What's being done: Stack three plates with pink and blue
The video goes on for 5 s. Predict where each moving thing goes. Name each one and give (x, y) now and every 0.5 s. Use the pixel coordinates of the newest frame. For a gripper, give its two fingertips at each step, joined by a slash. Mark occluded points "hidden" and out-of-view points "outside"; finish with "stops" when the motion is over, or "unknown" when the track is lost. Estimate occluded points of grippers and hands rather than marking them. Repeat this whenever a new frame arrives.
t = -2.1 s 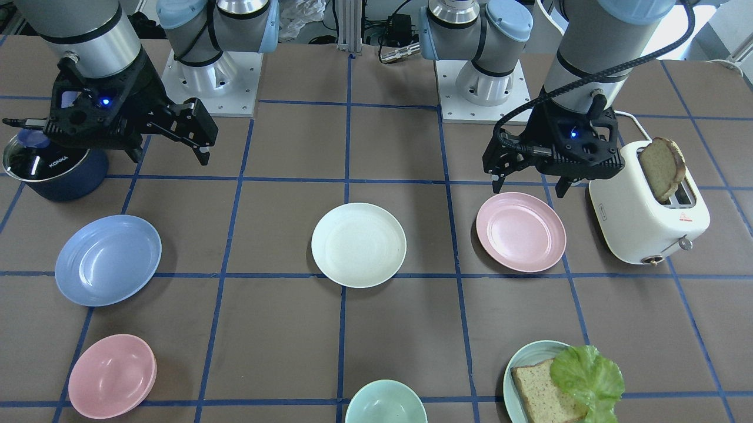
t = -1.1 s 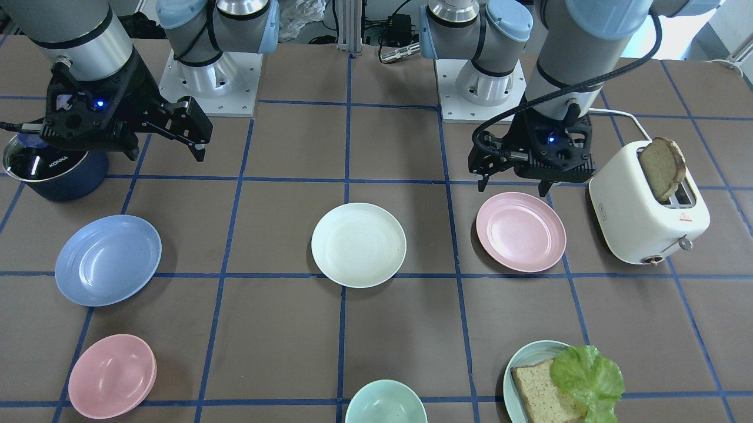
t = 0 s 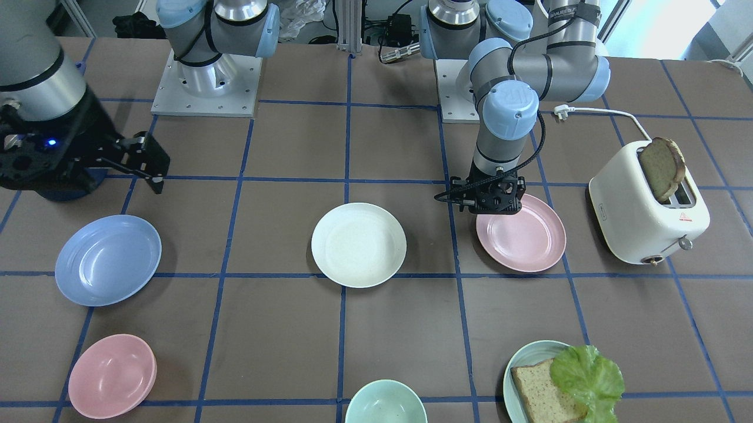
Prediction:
pink plate: (521, 231) (524, 232) (526, 233) (526, 236) (512, 248) (495, 258) (461, 255) (419, 239) (389, 229) (372, 229) (361, 234)
blue plate: (108, 260) (108, 260) (108, 260) (108, 260) (106, 262) (103, 265) (95, 271) (85, 260) (101, 257) (132, 261) (151, 266)
robot's left gripper: (497, 210)/(462, 209) (496, 218)/(464, 218) (496, 232)/(467, 229) (494, 238)/(480, 236) (484, 242)/(481, 242) (451, 243)/(449, 243) (411, 233)/(409, 232) (374, 217)/(373, 216) (353, 208)/(352, 207) (333, 208)/(331, 208) (323, 215)/(321, 214)
robot's right gripper: (161, 188)/(99, 188) (88, 234)/(28, 241) (51, 265)/(1, 276) (60, 273)/(22, 282) (66, 277)/(28, 286) (60, 280)/(44, 283) (45, 279)/(42, 280) (27, 271)/(25, 272) (40, 265)/(38, 266) (86, 272)/(84, 272) (97, 273)/(95, 274)

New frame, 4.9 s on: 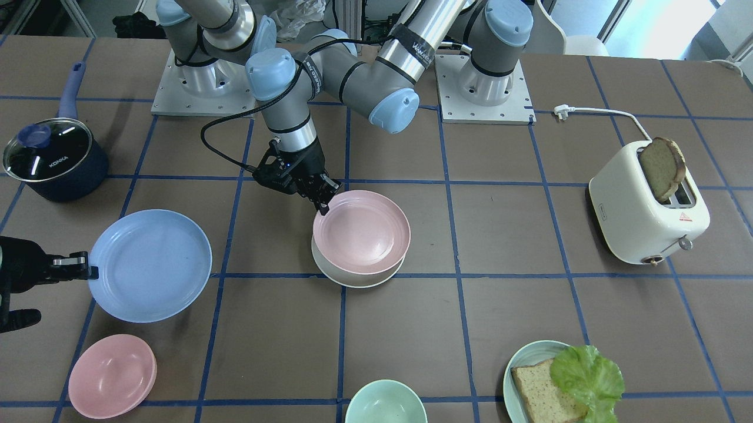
blue plate: (151, 266) (153, 267) (155, 268) (161, 269) (191, 271) (222, 268) (260, 261) (304, 250) (347, 240) (357, 242) (359, 242)
robot's left gripper: (324, 213)/(323, 213) (322, 216)/(320, 216) (323, 218)/(318, 216) (327, 219)/(297, 209) (329, 198)/(291, 187) (372, 186)/(324, 176) (460, 187)/(404, 176) (535, 189)/(475, 178) (567, 171)/(506, 162) (562, 163)/(503, 153) (562, 162)/(503, 153)
robot's right gripper: (97, 273)/(95, 273) (97, 274)/(95, 274) (96, 275)/(94, 275) (105, 276)/(103, 276) (138, 275)/(136, 276) (170, 269)/(168, 269) (218, 262)/(216, 262) (275, 245)/(273, 245) (301, 239)/(299, 239) (313, 241)/(311, 241) (316, 246)/(289, 247)

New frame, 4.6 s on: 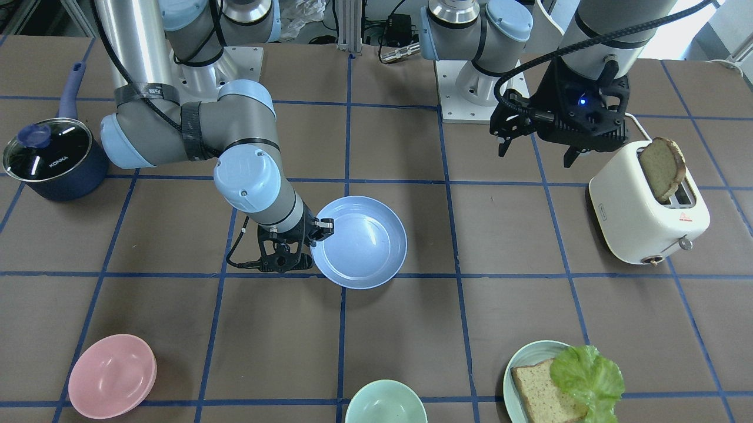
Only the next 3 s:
robot's right gripper: (313, 241)/(310, 241) (315, 247)/(284, 248) (289, 232)/(235, 234) (215, 160)/(152, 163) (189, 126)/(126, 128) (180, 124)/(116, 124) (181, 123)/(117, 123)

